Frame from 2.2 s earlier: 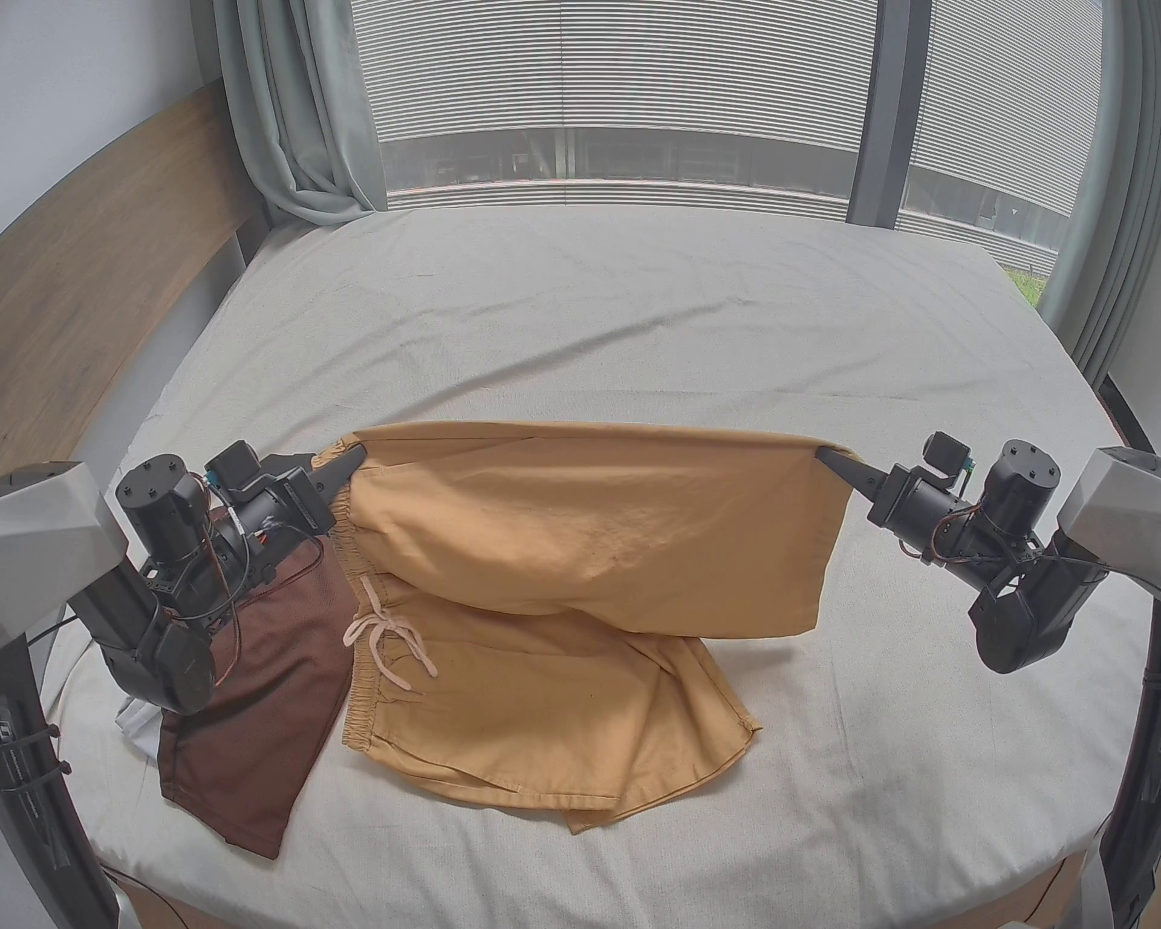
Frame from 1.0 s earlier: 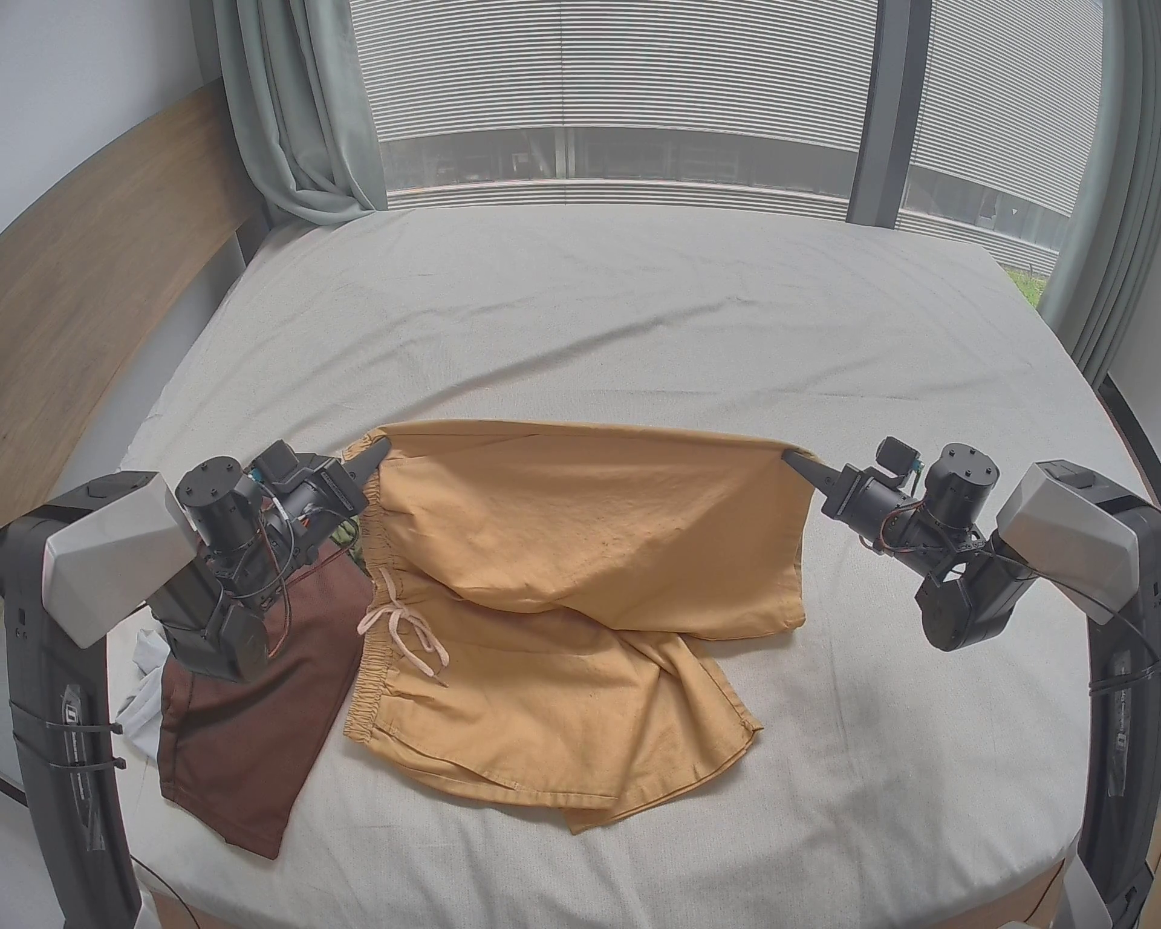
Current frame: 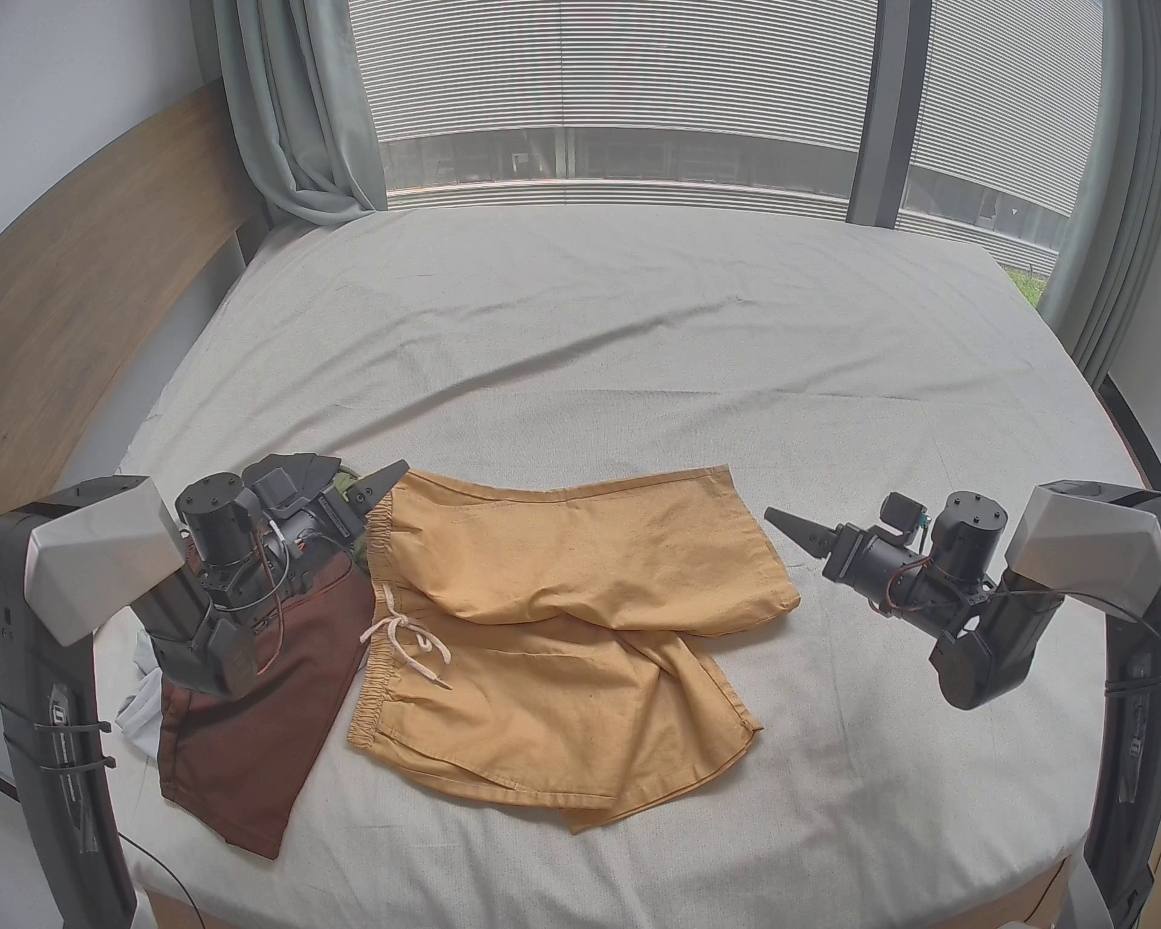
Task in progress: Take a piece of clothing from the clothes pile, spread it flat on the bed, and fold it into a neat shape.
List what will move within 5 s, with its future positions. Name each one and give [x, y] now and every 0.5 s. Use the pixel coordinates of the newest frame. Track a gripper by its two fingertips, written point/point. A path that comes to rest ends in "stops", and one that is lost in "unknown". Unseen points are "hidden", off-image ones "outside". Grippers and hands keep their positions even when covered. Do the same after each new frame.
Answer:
robot's left gripper: [359, 501]/[398, 469] [330, 562]/[378, 542] [337, 601]/[388, 606] [341, 618]/[393, 626] stops
robot's right gripper: [770, 518]/[808, 529] [769, 588]/[811, 594] [759, 630]/[805, 634] [745, 677]/[793, 685] [731, 707]/[779, 721] [709, 719]/[760, 732] [697, 689]/[743, 714] [709, 691]/[748, 713] [749, 697]/[752, 698] [781, 630]/[783, 632] [794, 610]/[796, 611]

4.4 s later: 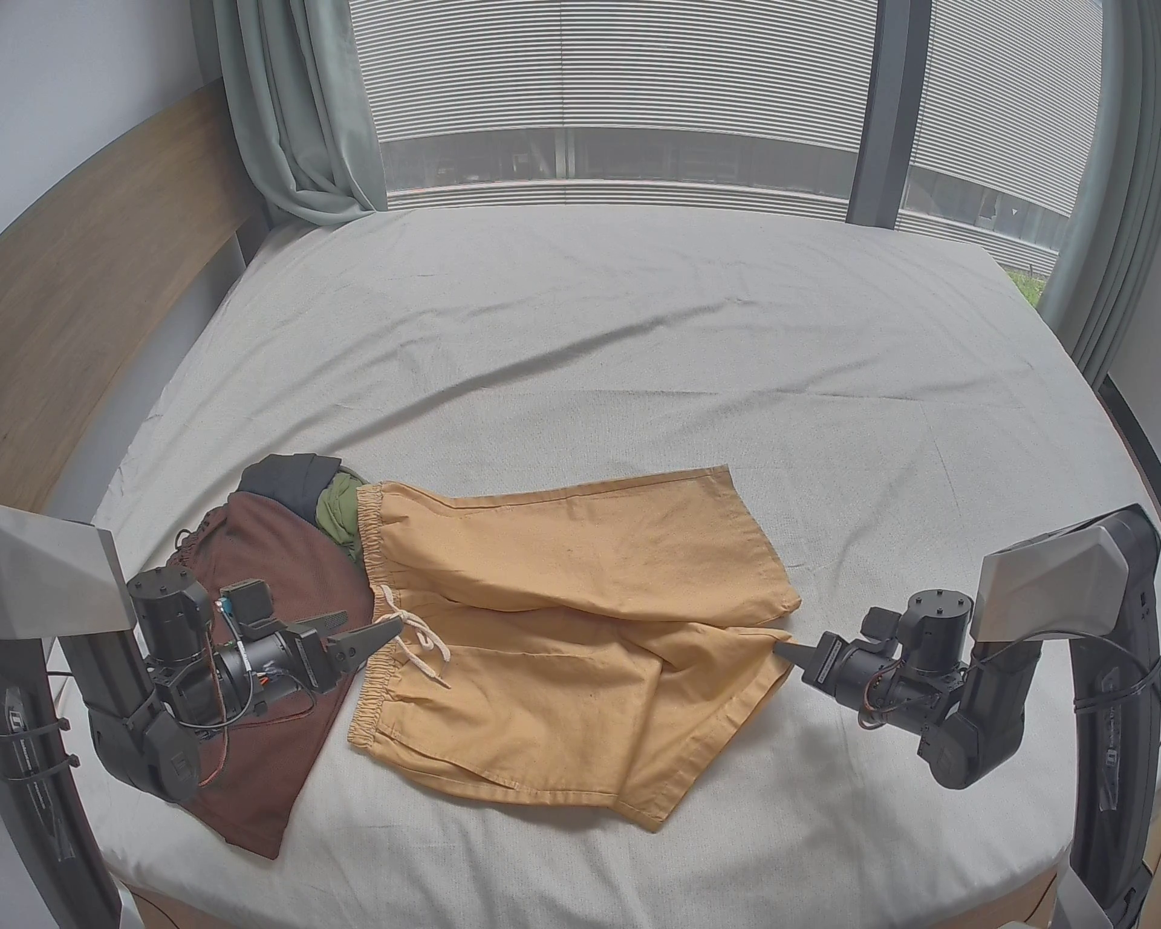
tan drawstring shorts: [566, 630] [571, 632] [575, 633] [575, 633] [575, 633] [575, 633] [575, 633] [575, 633] [576, 634] [581, 638] [586, 643]
robot's left gripper: [345, 613]/[397, 621] [346, 613]/[397, 621] [346, 613]/[398, 621] [347, 615]/[398, 623] [346, 615]/[397, 623] [345, 612]/[396, 620] [344, 610]/[396, 618] [345, 608]/[396, 616] [344, 608]/[395, 615] [344, 611]/[395, 618] [343, 640]/[393, 647]
robot's right gripper: [780, 637]/[782, 639] [793, 611]/[795, 612] [794, 600]/[796, 602] [764, 623]/[811, 645] [735, 704]/[787, 718] [715, 749]/[769, 757] [693, 763]/[748, 774] [690, 746]/[744, 760] [721, 759]/[728, 761] [773, 764]/[776, 764] [798, 766]/[801, 766]

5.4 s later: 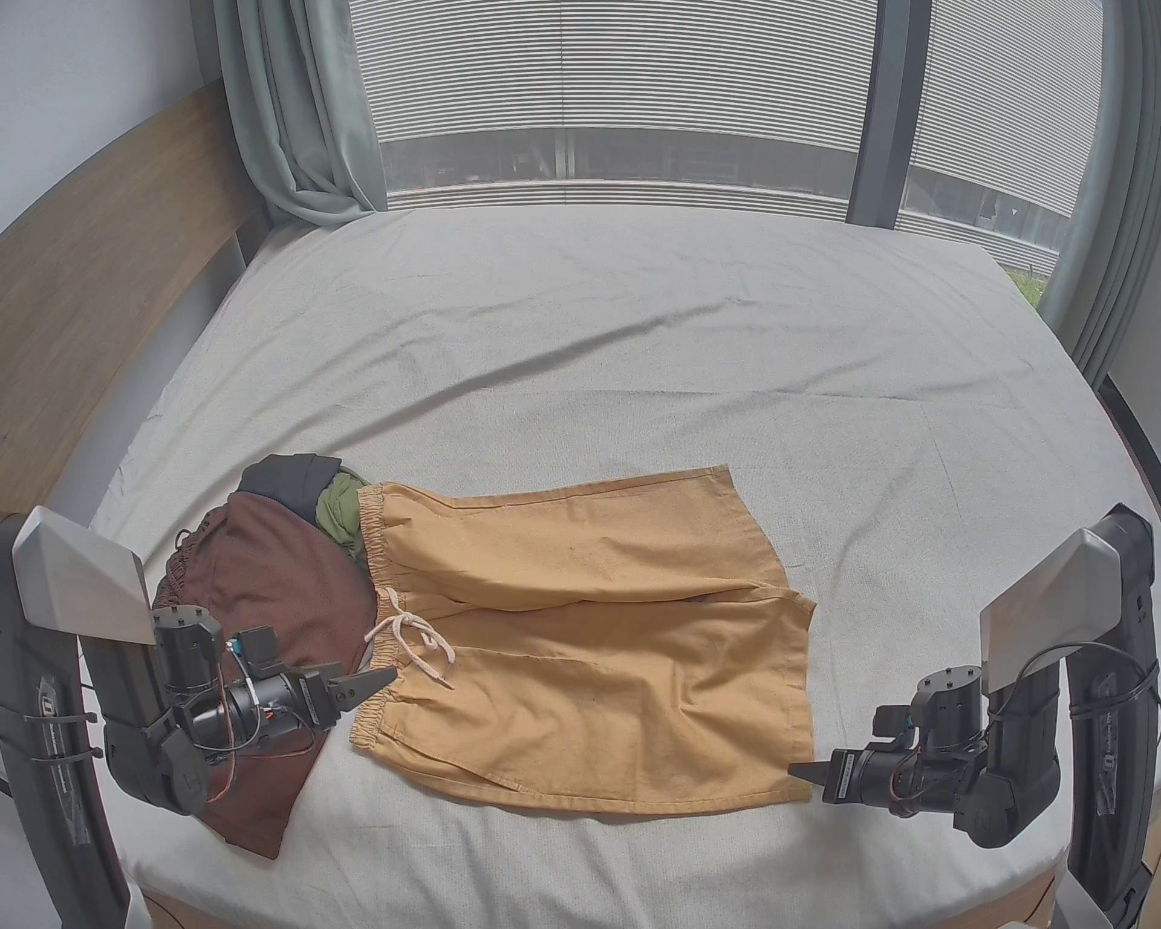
robot's left gripper: [340, 668]/[391, 673] [342, 710]/[392, 712] [348, 729]/[397, 729] [357, 730]/[399, 729] [374, 730]/[377, 730] [357, 728]/[365, 727] [352, 727]/[399, 722] [376, 728]/[396, 726] [381, 724]/[385, 724] stops
robot's right gripper: [789, 763]/[812, 764] [770, 762]/[827, 763] [769, 758]/[826, 760] [769, 757]/[826, 759] [768, 763]/[825, 764] [768, 764]/[825, 766] [767, 764]/[824, 765] [767, 764]/[825, 765] [765, 771]/[822, 771] [760, 779]/[812, 778] [789, 787]/[793, 787]

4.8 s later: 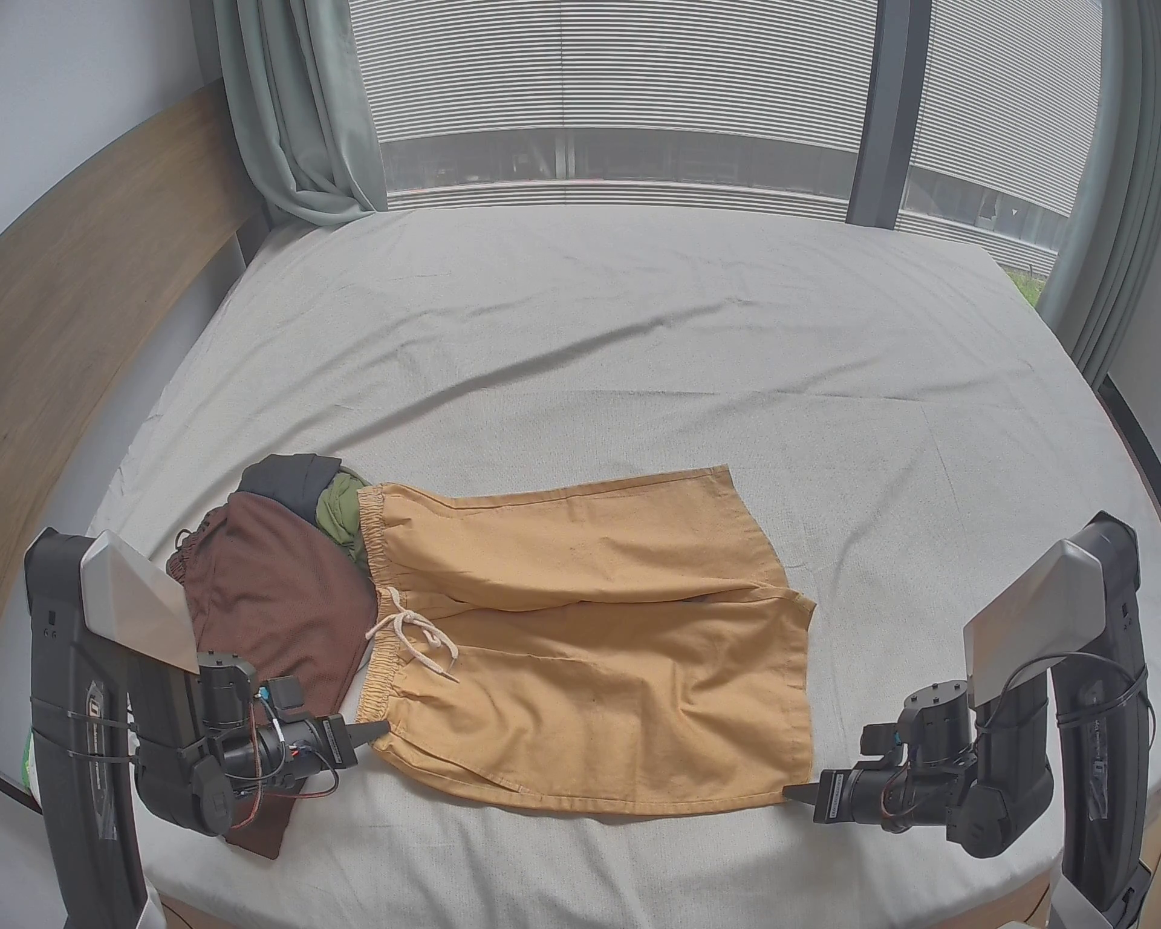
tan drawstring shorts: [586, 644] [586, 656] [586, 667] [585, 674] [584, 672] [585, 661] [586, 646] [586, 629] [585, 616] [584, 602] [585, 594]
robot's left gripper: [381, 724]/[385, 723] [378, 745]/[382, 744] [359, 780]/[363, 781] [354, 806]/[358, 808] [354, 809]/[358, 810] [358, 746]/[362, 747] [362, 702]/[366, 703] [359, 667]/[363, 667] [358, 636]/[362, 635] [354, 618]/[358, 617] [353, 610]/[357, 609]
robot's right gripper: [788, 787]/[792, 786] [798, 806]/[801, 805] [807, 819]/[810, 818] [808, 820]/[811, 819] [811, 826]/[815, 825] [811, 785]/[815, 784] [814, 745]/[817, 745] [816, 689]/[819, 689] [825, 636]/[828, 636] [828, 608]/[830, 609] [832, 567]/[834, 567]

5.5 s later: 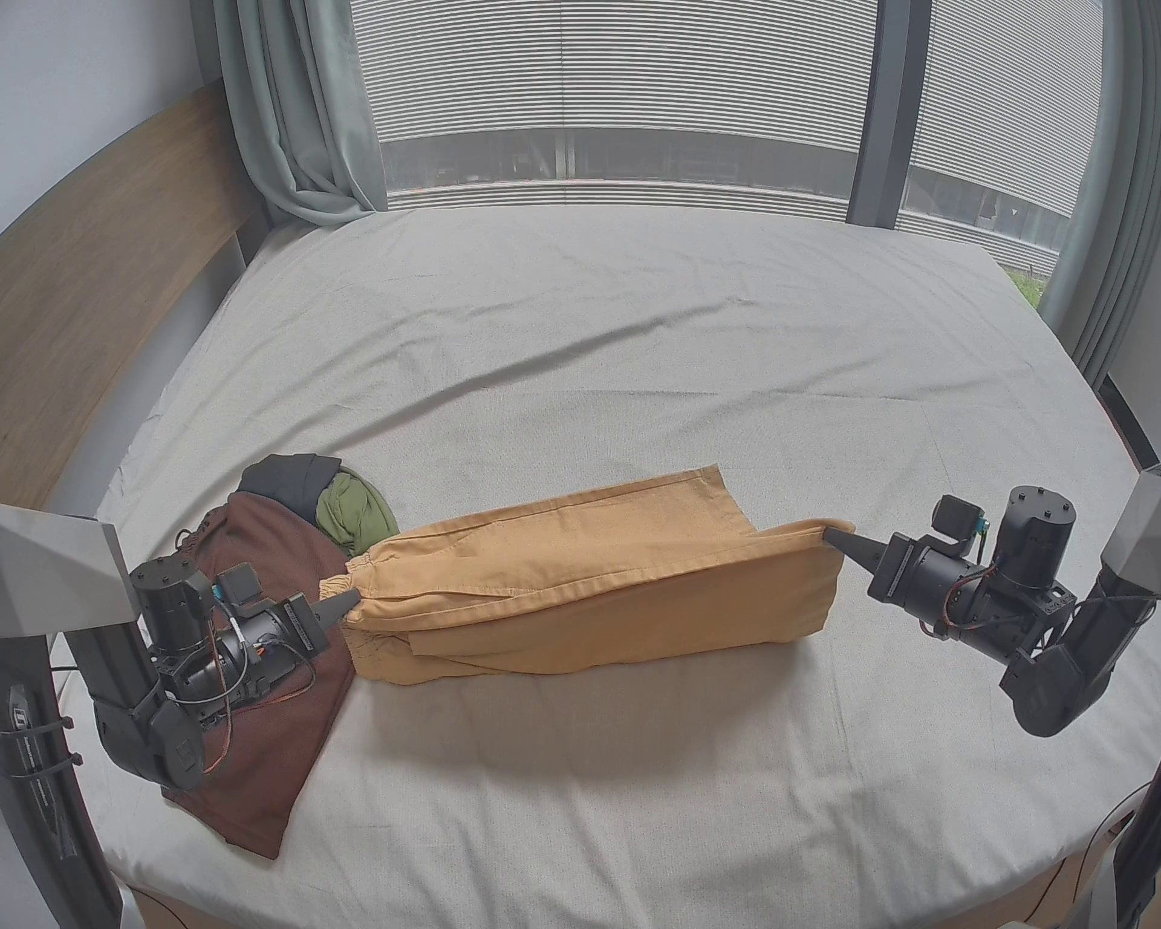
robot's left gripper: [351, 593]/[355, 591] [351, 583]/[355, 581] [354, 578]/[357, 576] [354, 573]/[358, 570] [357, 567]/[361, 564] [364, 562]/[368, 560] [363, 563]/[367, 560] [362, 564]/[366, 562] [319, 557]/[363, 522] [330, 558]/[376, 523] [337, 565]/[392, 537]
robot's right gripper: [830, 524]/[832, 525] [821, 493]/[824, 494] [813, 467]/[816, 468] [808, 444]/[811, 446] [793, 452]/[796, 454] [783, 459]/[786, 460] [770, 466]/[773, 467] [763, 472]/[766, 474] [749, 465]/[797, 488] [749, 504]/[800, 526] [763, 566]/[814, 584]

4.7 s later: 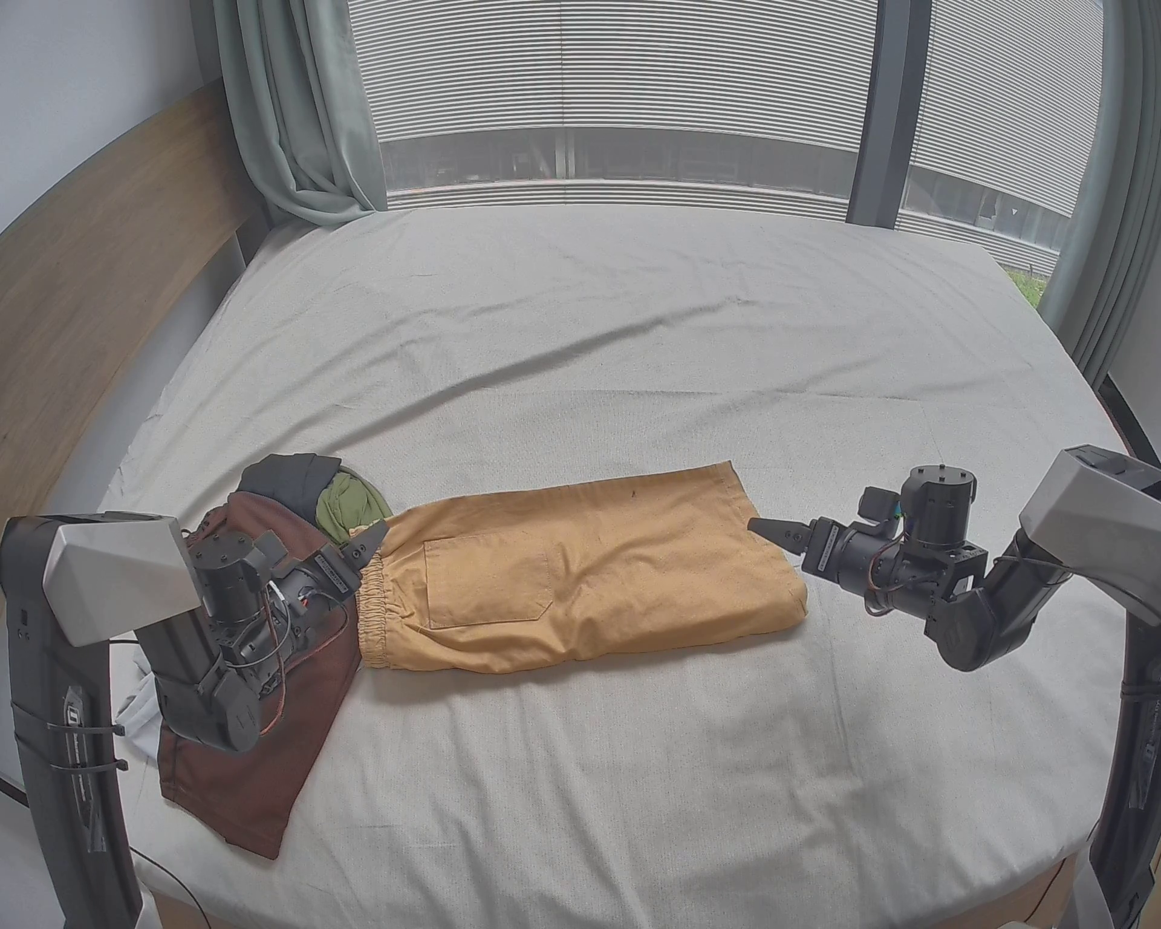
tan drawstring shorts: [575, 573] [575, 573] [575, 573] [575, 573] [575, 573] [575, 573] [578, 577] [584, 584] [601, 598] [631, 629] [653, 657]
robot's left gripper: [333, 558]/[382, 524] [336, 571]/[396, 552] [325, 578]/[396, 584] [321, 584]/[392, 592] [322, 581]/[392, 587] [322, 579]/[392, 582] [323, 576]/[392, 577] [324, 575]/[393, 575] [335, 576]/[402, 578] [344, 574]/[409, 579] [361, 585]/[420, 596]
robot's right gripper: [755, 524]/[805, 544] [764, 581]/[815, 597] [751, 625]/[802, 638] [742, 630]/[792, 642] [715, 616]/[767, 627] [684, 599]/[738, 613] [685, 605]/[728, 617] [712, 626]/[715, 627] [740, 652]/[743, 653] [773, 698]/[777, 698] [802, 718]/[806, 719]

